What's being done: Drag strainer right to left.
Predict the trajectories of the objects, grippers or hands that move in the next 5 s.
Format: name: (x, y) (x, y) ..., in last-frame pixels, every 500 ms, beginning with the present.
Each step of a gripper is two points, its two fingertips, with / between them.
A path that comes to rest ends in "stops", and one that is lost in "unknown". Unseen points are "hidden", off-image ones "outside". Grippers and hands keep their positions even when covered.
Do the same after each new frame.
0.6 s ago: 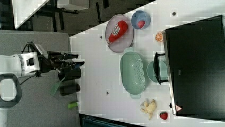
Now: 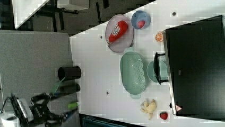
green oval strainer: (133, 73) (133, 73) (133, 73) (132, 74) (130, 75) (129, 76) (122, 76) (113, 78) (107, 77) (101, 76) (94, 75)
black two-finger gripper: (67, 94)/(77, 109) (94, 83)/(102, 98) (122, 73)/(126, 88) (132, 69)/(134, 84) (130, 70)/(131, 84) (128, 71)/(129, 84) (120, 71)/(121, 84) (111, 74)/(112, 86) (105, 73)/(106, 85) (98, 72)/(99, 84) (91, 71)/(93, 83)

